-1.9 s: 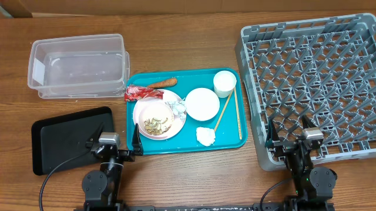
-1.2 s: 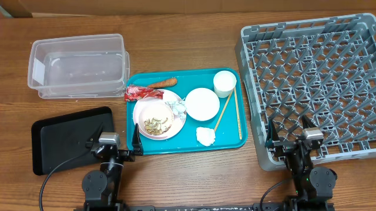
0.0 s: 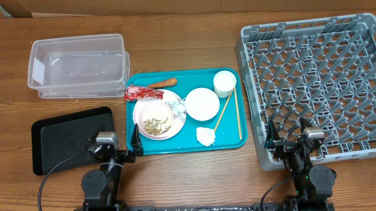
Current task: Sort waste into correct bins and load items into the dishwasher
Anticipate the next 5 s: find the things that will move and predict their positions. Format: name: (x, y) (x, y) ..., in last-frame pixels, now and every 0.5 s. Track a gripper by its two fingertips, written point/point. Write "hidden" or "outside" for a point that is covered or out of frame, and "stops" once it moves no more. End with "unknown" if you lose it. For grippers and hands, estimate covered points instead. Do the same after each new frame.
red wrapper: (143, 93) (143, 93) (143, 93) (143, 93) hidden hidden hidden hidden hidden (91, 32) (95, 44)
robot's left gripper: (106, 126)/(136, 126) (100, 123)/(132, 121) (110, 105)/(140, 101) (138, 91)/(165, 84) (152, 100)/(171, 85) (154, 100)/(170, 87) (153, 97)/(162, 89) (157, 94)/(157, 93) (158, 85)/(158, 85) (125, 49)/(125, 49) (94, 60)/(108, 51)
robot's right gripper: (270, 121)/(300, 119) (278, 117)/(311, 117) (274, 107)/(306, 109) (273, 107)/(304, 108) stops

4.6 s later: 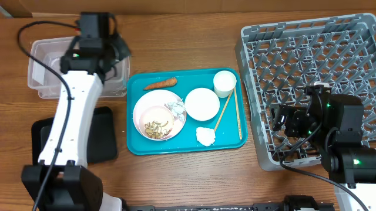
red wrapper: (91, 32) (96, 47) (101, 63) stops
crumpled white napkin: (176, 108) (176, 108) (176, 108) hidden hidden (140, 59) (111, 76) (105, 79) stops
robot's left gripper: (113, 50)/(113, 50) (96, 63)/(111, 53) (159, 91)/(181, 93) (166, 105)/(188, 112) (175, 109)/(176, 109) (131, 55)/(131, 55) (91, 60)/(108, 52) (160, 87)/(180, 88) (193, 119)/(214, 130) (193, 121)/(211, 136) (196, 128)/(217, 139)

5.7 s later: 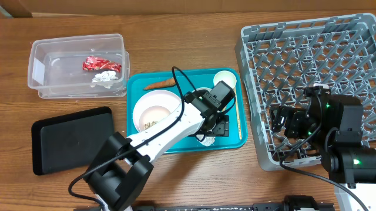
crumpled white napkin: (206, 136) (207, 137) hidden hidden (72, 34) hidden (93, 75) stops
white cup: (224, 84) (222, 82) (214, 78) (211, 77) (211, 77) (211, 77) (211, 77) (211, 76) (214, 74) (222, 72) (228, 71)
robot's left gripper: (200, 132)/(223, 131) (204, 139)/(208, 138) (198, 126)/(200, 125) (141, 78)/(142, 77) (89, 63)/(97, 57) (111, 44)/(129, 37) (191, 55)/(210, 55) (196, 70)/(207, 69) (201, 73)/(201, 73) (211, 60)/(211, 60) (220, 68)/(220, 68)
robot's right gripper: (271, 110)/(301, 112) (271, 110)/(301, 112) (271, 110)/(301, 112) (271, 110)/(301, 112) (271, 109)/(301, 111) (271, 109)/(301, 111) (271, 109)/(301, 111) (271, 109)/(301, 111) (271, 109)/(301, 111) (266, 77)/(295, 72) (241, 83)/(258, 68)

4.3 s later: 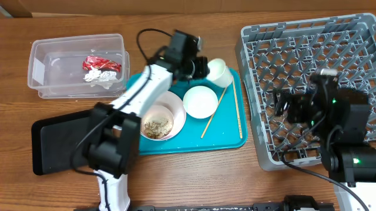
white cup: (219, 73) (225, 72) (231, 71) (238, 70) (243, 73) (246, 72) (270, 75) (341, 95) (357, 103) (358, 110) (360, 116)
robot's left gripper: (209, 69)/(209, 69) (218, 66)/(218, 66) (224, 70)/(224, 70) (232, 69)/(232, 69) (236, 72)/(236, 72) (234, 74)/(238, 68) (194, 80)/(211, 70) (134, 78)/(166, 74) (126, 80)/(159, 76) stops
robot's right gripper: (274, 89)/(306, 89) (245, 79)/(265, 66) (239, 88)/(254, 73) (239, 89)/(253, 74) (241, 85)/(252, 74) (242, 86)/(251, 76) (270, 78)/(285, 80) (346, 86)/(361, 101) (365, 109)/(375, 127) (361, 103)/outside (324, 79)/(339, 99)

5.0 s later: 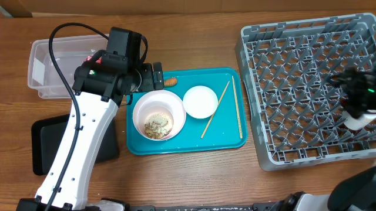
small white bowl: (200, 102) (200, 102) (200, 102) (200, 104) (208, 78) hidden hidden (367, 47) (340, 52) hidden (332, 55)
wooden chopstick: (215, 110) (215, 110) (215, 110) (216, 110) (227, 113) stops
robot's left gripper: (126, 82)/(159, 77) (119, 90)/(151, 80) stops
robot's right gripper: (324, 79)/(339, 99) (238, 87)/(261, 87) (211, 103)/(221, 101) (217, 102)/(217, 102) (230, 72)/(230, 72) (337, 23)/(337, 23) outside (369, 53)/(369, 53) (330, 54)/(353, 57) (300, 44)/(332, 48) (228, 93)/(252, 92)

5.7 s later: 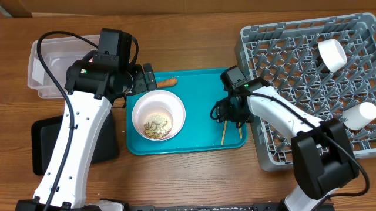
wooden chopstick: (227, 113) (227, 113) (227, 113) (227, 113) (228, 113) (228, 113) (247, 102) (271, 89) (273, 101) (271, 101) hidden
robot's right gripper: (220, 118)/(239, 118) (217, 122)/(234, 121) (215, 122)/(232, 122) (217, 121)/(233, 122) (222, 123)/(233, 123) (228, 123)/(229, 123) (230, 112)/(230, 112) (274, 97)/(274, 97) (275, 112)/(275, 112) (266, 113)/(277, 112) (252, 104)/(266, 103)

